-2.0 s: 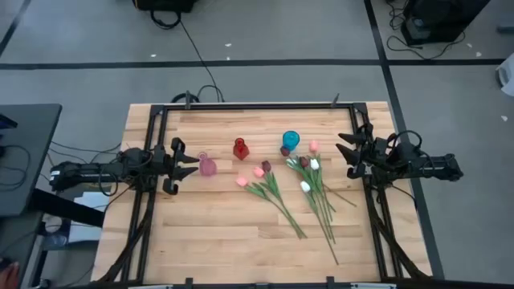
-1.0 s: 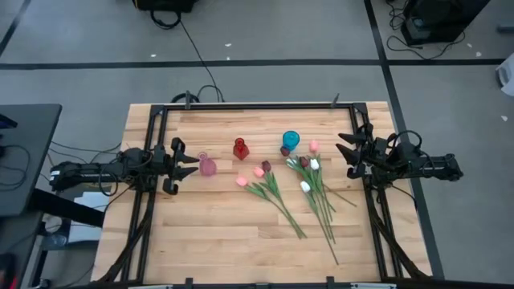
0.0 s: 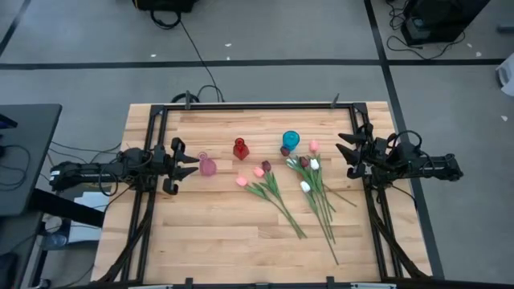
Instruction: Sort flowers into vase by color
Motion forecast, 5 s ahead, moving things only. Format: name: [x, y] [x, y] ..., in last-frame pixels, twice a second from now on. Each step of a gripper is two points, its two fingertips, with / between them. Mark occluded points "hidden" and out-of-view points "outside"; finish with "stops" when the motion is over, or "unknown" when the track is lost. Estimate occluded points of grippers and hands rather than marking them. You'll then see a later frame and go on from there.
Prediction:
pink tulip: [275, 196] [275, 196] [275, 196] [275, 196] [275, 196] [275, 196] [275, 196] [275, 196] [273, 193] [271, 188] [267, 185]
robot's left gripper: [199, 161]/[198, 169] [196, 158]/[194, 166] [195, 158]/[192, 165] [209, 163]/[207, 169] [228, 170]/[228, 177] [234, 182]/[234, 188] [234, 184]/[235, 191] stops
robot's right gripper: [336, 144]/[338, 134] [336, 144]/[338, 134] [346, 141]/[346, 131] [350, 153]/[347, 142] [326, 161]/[323, 152] [292, 170]/[294, 161] [278, 196]/[281, 186] [278, 205]/[280, 196] [281, 200]/[282, 198] [282, 194]/[282, 193] [273, 188]/[273, 188]

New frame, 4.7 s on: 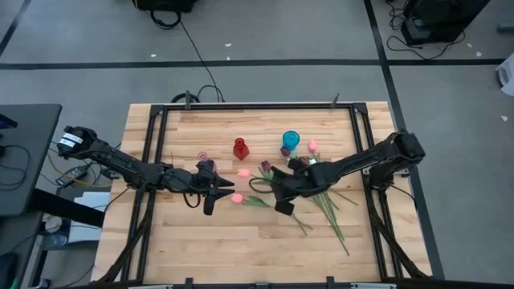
pink tulip: [271, 186] [262, 187] [253, 188] [247, 175] [236, 144] [215, 132] [206, 127] [219, 112] [221, 116] [230, 132] [233, 141]
robot's left gripper: [234, 185]/[235, 191] [233, 191]/[233, 197] [232, 192]/[232, 199] [232, 192]/[232, 199] [222, 179]/[222, 186] [209, 170]/[210, 177] [209, 181]/[208, 187] [209, 176]/[209, 183] stops
robot's right gripper: [280, 188]/[280, 188] [267, 190]/[267, 189] [258, 192]/[258, 191] [253, 184]/[253, 184] [238, 139]/[238, 139] [213, 142]/[213, 141] [205, 135]/[205, 135] [223, 118]/[223, 118] [225, 123]/[225, 122] [232, 135]/[233, 131] [266, 169]/[269, 162]

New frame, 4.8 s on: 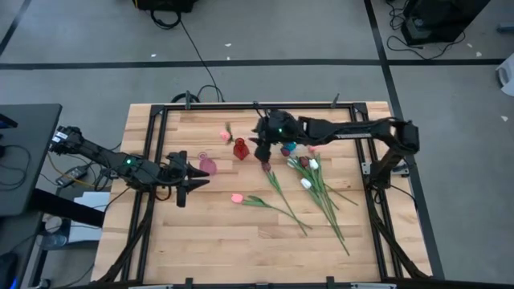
pink tulip: [230, 138] [237, 144] [237, 144] [237, 144] [237, 144] [237, 144] [237, 144] [237, 144] [234, 144] [235, 145] [239, 143]
pink tulip: [266, 206] [266, 206] [266, 206] [266, 206] [267, 207] [258, 194] [257, 163] [248, 125] [236, 108] [231, 111] [229, 119]
robot's right gripper: [250, 142]/[253, 134] [270, 203]/[271, 195] [271, 209]/[272, 200] [272, 211]/[273, 203] [274, 208]/[274, 207] [265, 197]/[265, 197] [261, 175]/[261, 175] [253, 120]/[253, 120] [233, 114]/[233, 114] [231, 118]/[231, 118] [233, 126]/[233, 125]

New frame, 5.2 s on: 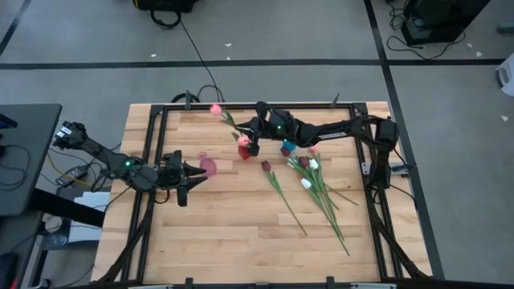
pink tulip: [229, 122] [221, 130] stops
dark red tulip: [280, 193] [280, 193] [280, 193] [280, 193] [280, 193] [280, 193] [280, 193] [280, 193] [280, 193] [279, 188] [279, 161]
robot's left gripper: [206, 171]/[207, 178] [206, 171]/[207, 178] [206, 172]/[207, 178] [205, 172]/[207, 178] [205, 172]/[207, 178] [218, 180]/[220, 186] [224, 184]/[226, 191] [224, 184]/[225, 191] [224, 185]/[225, 191] [223, 186]/[225, 192] [216, 189]/[217, 197]
robot's right gripper: [235, 129]/[236, 126] [238, 134]/[240, 126] [239, 135]/[241, 127] [256, 135]/[258, 127] [276, 164]/[278, 156] [286, 188]/[289, 181] [284, 193]/[288, 187] [282, 199]/[285, 192] [282, 198]/[285, 193] [284, 196]/[284, 195] [286, 167]/[286, 167]

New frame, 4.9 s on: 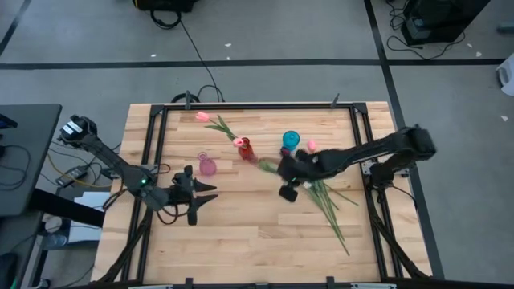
dark red tulip: [279, 173] [281, 117] [285, 110] [288, 115] [286, 123] [286, 132] stops
pink tulip: [320, 174] [320, 174] [320, 174] [320, 174] [320, 174] [320, 174] [320, 174] [326, 167] [314, 136] [309, 103] [311, 96]
robot's right gripper: [284, 177]/[284, 177] [283, 127]/[283, 127] [285, 109]/[285, 109] [285, 119]/[285, 118] [300, 134]/[302, 131] [314, 157]/[317, 155] [311, 154]/[316, 150] [312, 152]/[313, 152] [302, 125]/[302, 124] [310, 86]/[311, 86] [314, 81]/[315, 80]

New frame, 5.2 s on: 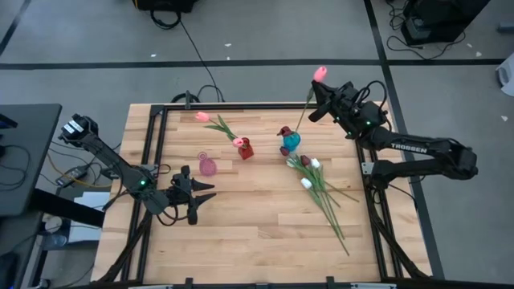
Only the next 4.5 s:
dark red tulip: [286, 134] [286, 134] [285, 133] [285, 133] [285, 133] [287, 130] [289, 125] [292, 120] stops
pink tulip: [311, 95] [298, 105] [292, 110] [292, 106] [292, 105] [295, 103] [297, 100] [300, 97] [291, 110] [281, 122]
blue glass vase: [291, 140] [291, 140] [291, 140] [291, 140] [291, 140] [293, 138] [296, 135] [299, 132] hidden hidden
robot's left gripper: [215, 187]/[216, 194] [215, 187]/[216, 194] [215, 187]/[216, 194] [215, 187]/[216, 194] [215, 187]/[216, 194] [215, 188]/[216, 195] [215, 188]/[216, 195] [215, 189]/[216, 196] [214, 181]/[215, 188] [217, 173]/[219, 181]
robot's right gripper: [312, 81]/[313, 80] [298, 89]/[299, 88] [290, 115]/[293, 110] [291, 114]/[294, 109] [292, 121]/[295, 116] [292, 123]/[295, 118] [287, 121]/[290, 117] [293, 108]/[293, 108] [301, 92]/[301, 91] [279, 135]/[279, 134]

